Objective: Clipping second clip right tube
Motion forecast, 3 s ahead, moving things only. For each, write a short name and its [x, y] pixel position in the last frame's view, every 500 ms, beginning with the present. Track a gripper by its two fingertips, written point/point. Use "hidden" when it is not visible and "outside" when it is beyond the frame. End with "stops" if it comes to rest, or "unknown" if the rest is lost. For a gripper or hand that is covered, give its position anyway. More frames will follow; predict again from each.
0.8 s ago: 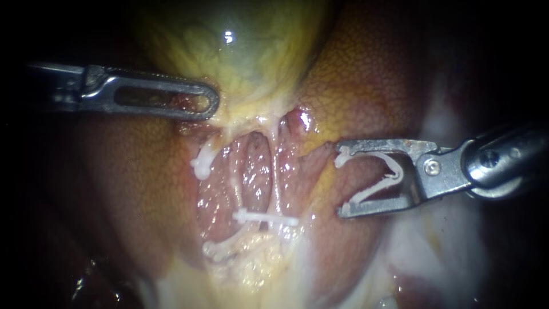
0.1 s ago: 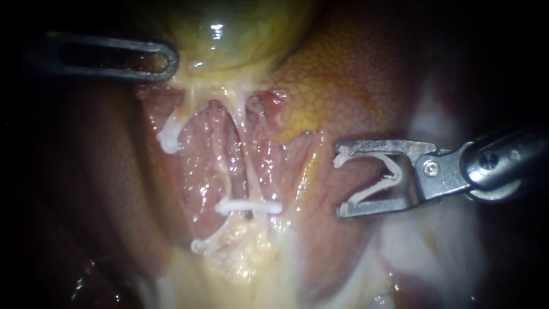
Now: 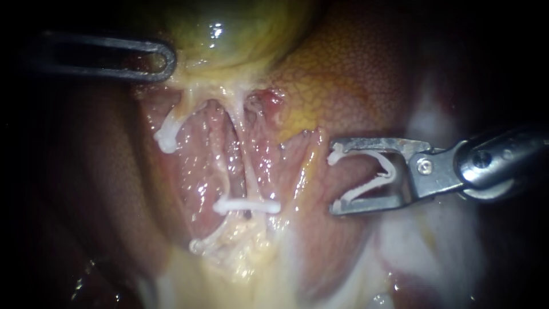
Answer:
white surgical clip: [364, 177] [326, 179] [291, 183] [268, 195] [251, 206] [246, 209] [244, 209]
left gripper: [176, 60]/[173, 58] [178, 64]/[175, 61] [180, 67]/[177, 65] stops
right gripper: [330, 142]/[330, 211] [295, 149]/[289, 212] [263, 158]/[253, 215] [238, 172]/[233, 226] [217, 187]/[220, 239] [208, 201]/[210, 234] [205, 209]/[203, 226]

